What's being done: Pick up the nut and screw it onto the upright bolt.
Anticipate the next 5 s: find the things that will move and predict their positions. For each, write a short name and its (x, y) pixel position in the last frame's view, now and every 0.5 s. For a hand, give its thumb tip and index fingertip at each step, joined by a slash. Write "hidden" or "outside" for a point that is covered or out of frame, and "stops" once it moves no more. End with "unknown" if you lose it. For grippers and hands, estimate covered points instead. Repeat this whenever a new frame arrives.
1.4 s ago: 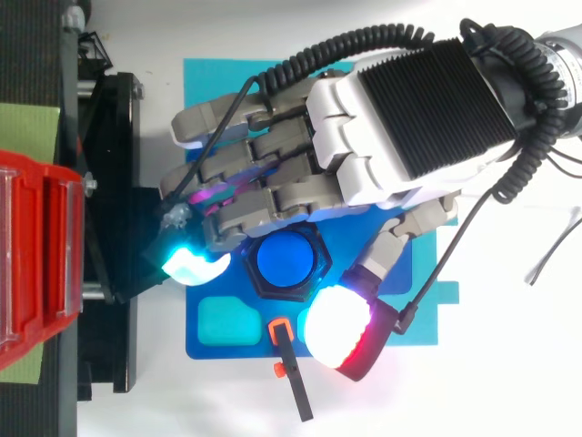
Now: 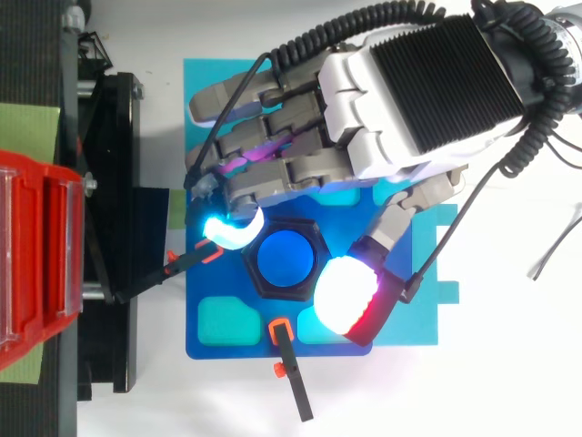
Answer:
five-fingered robot hand: (342, 300)/(236, 233) (352, 281)/(259, 214) (363, 261)/(281, 195) (375, 244)/(289, 179) (380, 249)/(238, 189) (345, 299)/(204, 244) (346, 306)/(225, 251) (356, 278)/(229, 224) (367, 250)/(234, 197) (367, 259)/(214, 207) (345, 299)/(206, 245)

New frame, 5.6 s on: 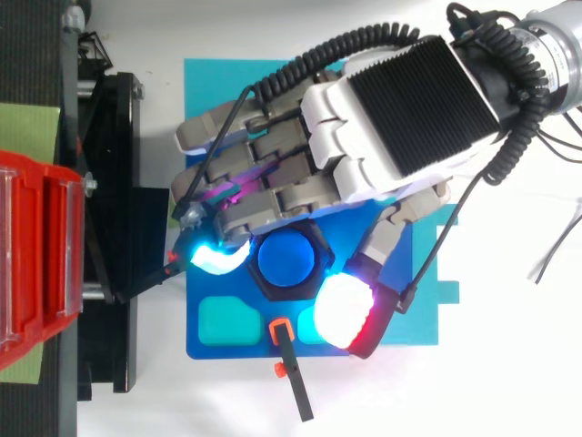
five-fingered robot hand: (340, 315)/(223, 259) (350, 275)/(240, 217) (357, 258)/(246, 199) (353, 285)/(215, 232) (345, 303)/(222, 249) (350, 278)/(247, 222) (358, 246)/(276, 194) (364, 243)/(249, 186) (361, 275)/(212, 219) (347, 309)/(216, 251) (347, 304)/(229, 245)

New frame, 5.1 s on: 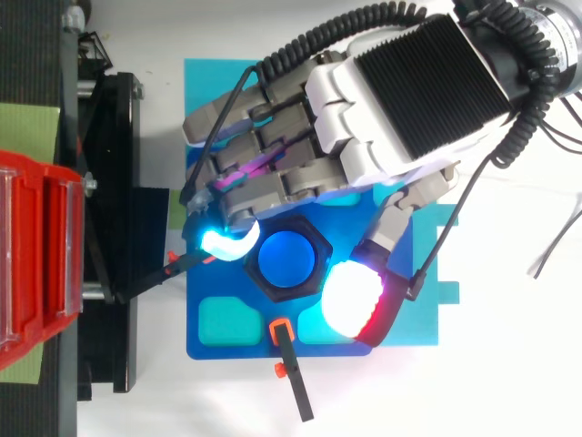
five-fingered robot hand: (347, 303)/(232, 244) (354, 276)/(251, 218) (360, 247)/(272, 193) (364, 257)/(236, 199) (360, 288)/(213, 234) (353, 308)/(220, 254) (353, 303)/(232, 247) (360, 270)/(252, 212) (369, 247)/(256, 192) (371, 256)/(234, 203) (360, 289)/(215, 236)

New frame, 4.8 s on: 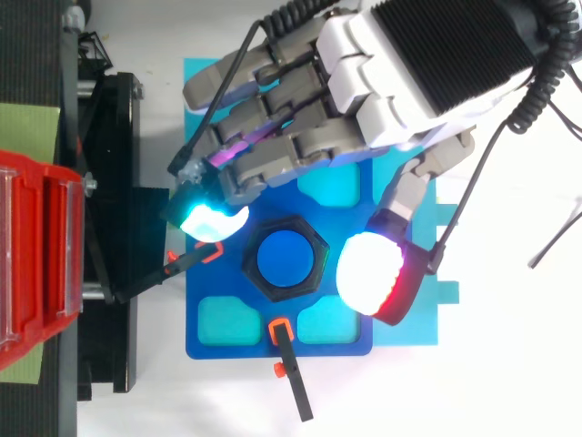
five-fingered robot hand: (366, 278)/(216, 225) (351, 307)/(214, 252) (353, 303)/(230, 247) (361, 265)/(263, 212) (368, 247)/(264, 193) (370, 251)/(248, 194) (366, 269)/(239, 213) (361, 288)/(229, 233) (362, 287)/(236, 233) (370, 259)/(265, 206) (381, 240)/(266, 187)

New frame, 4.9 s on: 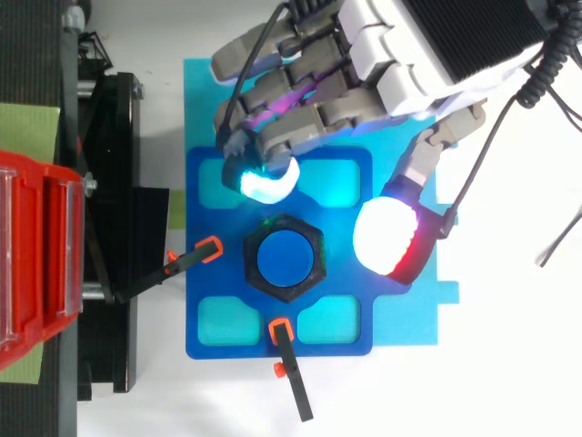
five-fingered robot hand: (381, 239)/(271, 186) (382, 243)/(246, 191) (369, 286)/(219, 232) (351, 324)/(202, 267) (345, 333)/(200, 275) (344, 331)/(203, 274) (347, 324)/(216, 266) (363, 287)/(238, 229) (380, 251)/(260, 195) (388, 244)/(248, 191) (368, 278)/(215, 224)

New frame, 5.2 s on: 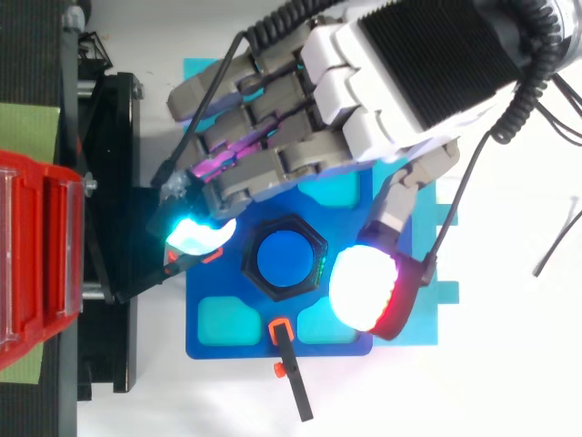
five-fingered robot hand: (359, 292)/(202, 238) (344, 323)/(188, 267) (347, 322)/(203, 269) (353, 296)/(225, 241) (363, 267)/(245, 209) (368, 259)/(243, 201) (360, 290)/(228, 234) (351, 322)/(213, 267) (346, 337)/(206, 282) (349, 320)/(216, 265) (358, 295)/(229, 241)

